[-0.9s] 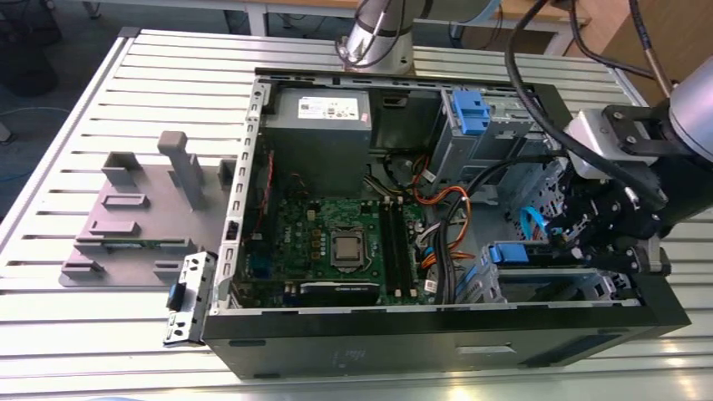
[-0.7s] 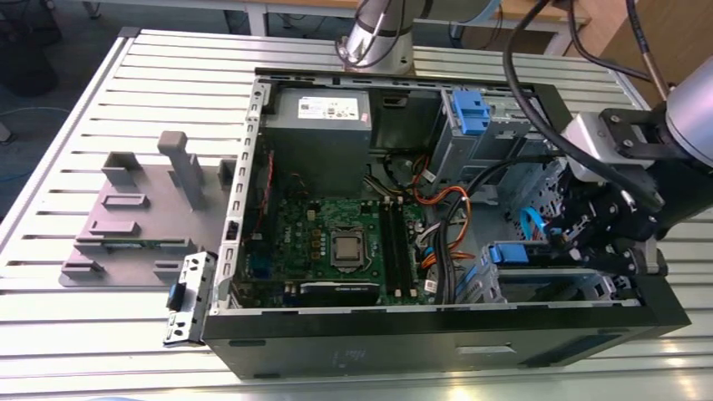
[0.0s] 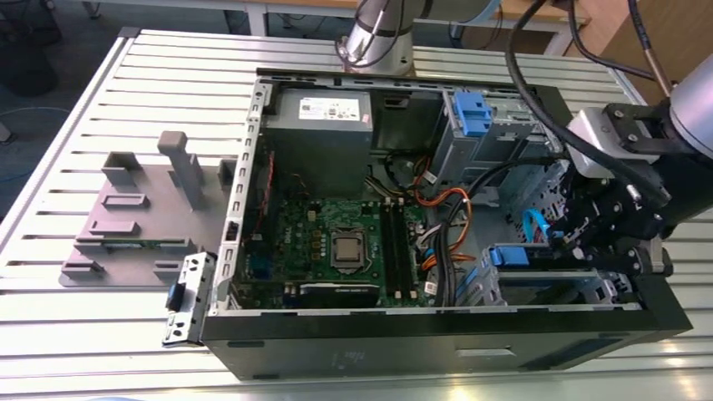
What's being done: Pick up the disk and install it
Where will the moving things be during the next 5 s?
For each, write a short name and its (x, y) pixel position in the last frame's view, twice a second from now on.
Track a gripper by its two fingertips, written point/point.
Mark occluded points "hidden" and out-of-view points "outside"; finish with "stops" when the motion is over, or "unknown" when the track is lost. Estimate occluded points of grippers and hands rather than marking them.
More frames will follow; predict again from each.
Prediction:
gripper: (557, 236)/(563, 255) (566, 226)/(573, 246) (569, 223)/(576, 243) (569, 223)/(576, 243) (569, 222)/(577, 242) (568, 224)/(575, 244) (568, 224)/(575, 244) (568, 227)/(574, 241) (571, 233)/(571, 234) stops

